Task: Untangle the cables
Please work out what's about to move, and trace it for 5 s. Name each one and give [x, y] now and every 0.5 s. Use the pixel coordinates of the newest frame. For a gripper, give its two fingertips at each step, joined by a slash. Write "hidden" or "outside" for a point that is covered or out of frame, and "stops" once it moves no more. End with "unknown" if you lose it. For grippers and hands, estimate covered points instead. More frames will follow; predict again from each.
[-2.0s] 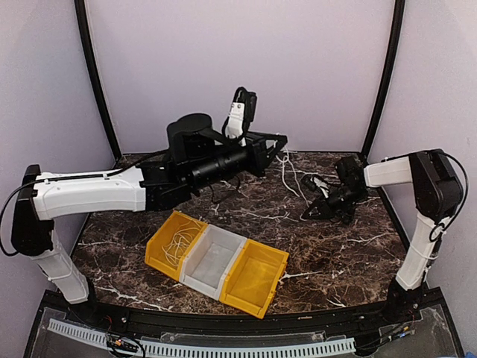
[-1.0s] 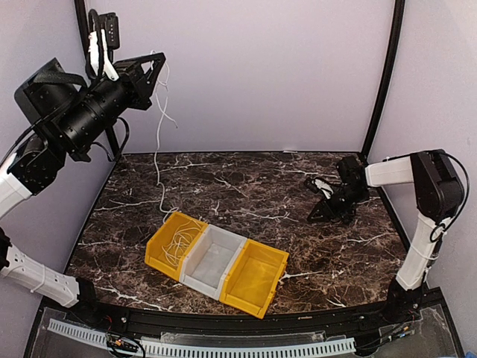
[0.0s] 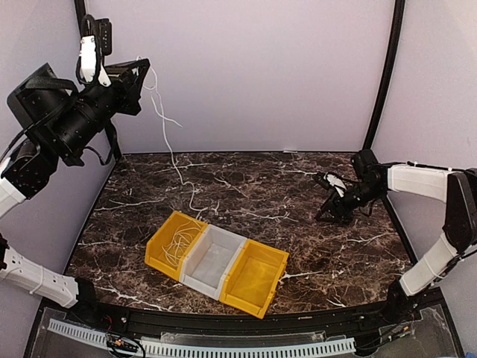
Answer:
white cable: [171, 145] [157, 142] [153, 168] [157, 204] [175, 231] [175, 243] [174, 249] [177, 229] [174, 237] [174, 241] [174, 244]
robot's left gripper: [148, 62]/[148, 62] [146, 35]/[147, 35] [122, 82]/[123, 82] [125, 122]/[126, 122] [177, 191]/[178, 191] [177, 210]/[177, 210] [183, 233]/[184, 233] [179, 192]/[179, 192] [169, 213]/[169, 213] [175, 237]/[176, 237] [183, 238]/[184, 238]
robot's right gripper: [317, 219]/[322, 209] [316, 224]/[322, 214] [316, 225]/[321, 215] [315, 229]/[321, 219] [315, 231]/[320, 221] [315, 232]/[320, 222] stops

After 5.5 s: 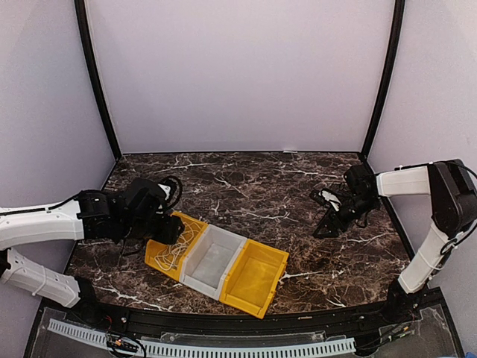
thick black cable: [343, 213] [343, 213] [343, 213] [343, 212] [343, 207] [344, 204] [344, 205] [344, 206] [343, 205] [338, 203] [333, 208]
thin black cable: [336, 213] [336, 213] [336, 213] [336, 212] [337, 210] [337, 209] [336, 210] [336, 210] [334, 210] [327, 212] [324, 216]
thin dark cable: [344, 213] [344, 213] [344, 213] [344, 213] [343, 208] [343, 206] [342, 207] [342, 208] [341, 209] [336, 213] [331, 216]
robot's left gripper: [166, 223]/[183, 229] [164, 243]/[177, 247] [169, 262]/[175, 264] [179, 246]/[180, 247] [179, 247]/[182, 248] [172, 224]/[186, 229] [185, 203]/[199, 207] [201, 206]/[214, 211] [216, 206]/[230, 213] [286, 200]/[303, 208] [314, 198]/[328, 200]
robot's right gripper: [314, 236]/[320, 226] [314, 236]/[319, 227] [314, 237]/[319, 228] [314, 238]/[319, 228] [317, 205]/[325, 192] [341, 186]/[354, 174] [344, 205]/[354, 197] [348, 207]/[353, 203] [351, 195]/[352, 195] [339, 185]/[340, 185] [332, 196]/[332, 195]

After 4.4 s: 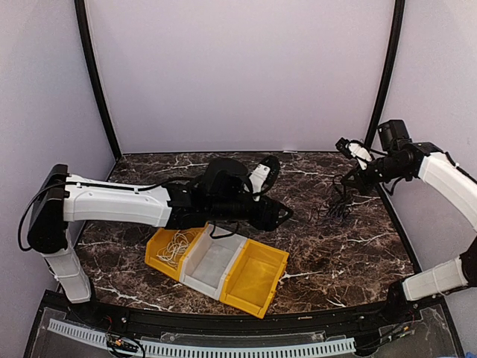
thick black cable: [339, 202] [333, 207] [330, 211] [329, 209] [315, 207] [289, 201] [261, 194] [248, 195] [250, 178] [246, 168] [180, 109]
thin black cable: [328, 211] [324, 216] [322, 217] [321, 216] [305, 214] [286, 217] [267, 222] [252, 224] [256, 224] [254, 220] [250, 216]
thin dark cable: [337, 212] [332, 216] [330, 217] [328, 216] [314, 216] [300, 218] [285, 221] [270, 225] [269, 225] [267, 223] [310, 212]
robot's left gripper: [274, 204]/[291, 213] [310, 199]/[325, 201] [323, 200]/[324, 200] [321, 203]/[322, 203] [301, 196]/[302, 196] [237, 121]/[238, 121] [220, 119]/[221, 119] [245, 155]/[246, 155] [244, 126]/[245, 126] [236, 118]/[238, 118] outside
robot's right gripper: [341, 182]/[342, 182] [333, 196]/[333, 195] [330, 201]/[332, 198] [320, 212]/[325, 206] [318, 217]/[320, 215] [331, 220]/[333, 219] [333, 212]/[337, 209] [305, 200]/[310, 187] [268, 215]/[270, 202] [255, 217]/[255, 217] [295, 212]/[295, 212]

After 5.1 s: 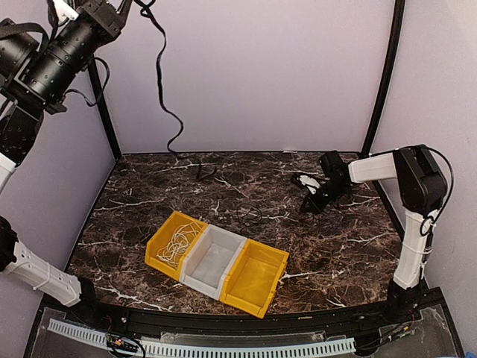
thick black cable: [170, 99] [160, 132] [182, 134] [186, 148] [190, 152] [198, 157] [211, 180] [226, 203] [248, 223] [228, 198] [223, 218]
thin dark cable: [317, 210] [325, 216] stops
robot's left gripper: outside [153, 60]/[154, 60] [150, 52]/[150, 52] [191, 100]/[192, 100] [177, 84]/[178, 84] [167, 67]/[168, 67] [208, 127]/[209, 127] [221, 151]/[222, 151] [260, 183]/[261, 183] [217, 141]/[217, 141] [206, 192]/[207, 193]
robot's right gripper: [301, 210]/[301, 210] [308, 196]/[313, 188] [318, 218]/[324, 206] [317, 218]/[324, 206] [317, 220]/[324, 207] [316, 223]/[323, 211] [316, 226]/[322, 215] [316, 227]/[322, 215] [316, 229]/[322, 217] [315, 232]/[321, 221] [314, 233]/[320, 222]

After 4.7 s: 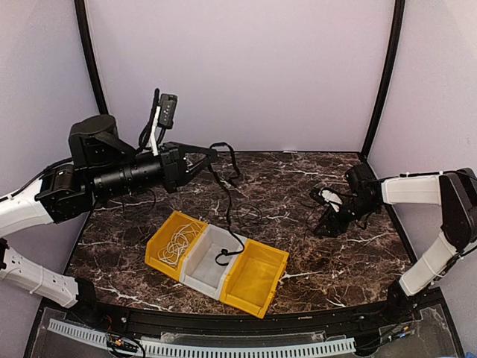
thick black cable: [229, 201] [220, 227] [211, 252] [207, 262] [211, 264] stops
robot's left gripper: [215, 154]/[216, 154] [203, 199]/[203, 200] [219, 234]/[220, 234] [218, 246]/[219, 246] [219, 235]/[231, 241] [200, 245]/[211, 253] [207, 281]/[213, 293] [210, 284]/[213, 292] [210, 288]/[210, 289] [211, 274]/[211, 275] [211, 260]/[217, 269]

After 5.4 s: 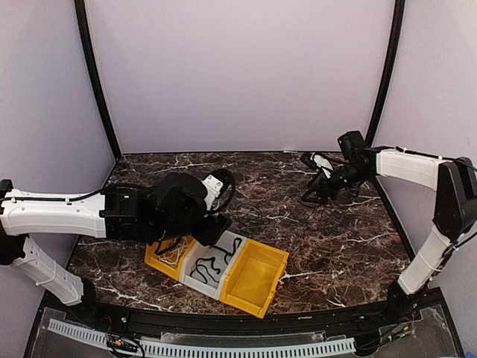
thin black cable: [249, 215] [249, 215] [251, 210] [256, 196] [260, 189] [264, 194] [271, 202] [275, 204] [274, 204] [268, 211] [259, 224]
robot's left gripper: [212, 209]/[230, 222] [213, 197]/[233, 200] [215, 196]/[235, 198] [229, 198]/[249, 203] [232, 173]/[252, 181] [247, 180]/[262, 190] [236, 169]/[258, 179] [251, 184]/[264, 181] [265, 194]/[273, 191] [249, 189]/[255, 187] [181, 171]/[186, 168]
robot's right gripper: [302, 200]/[308, 188] [267, 218]/[272, 208] [267, 218]/[267, 217] [273, 165]/[273, 165] [276, 170]/[276, 170] [278, 171]/[278, 170] [288, 182]/[288, 182] [288, 182]/[288, 181] [286, 183]/[285, 182] [288, 191]/[287, 191] [293, 201]/[293, 201]

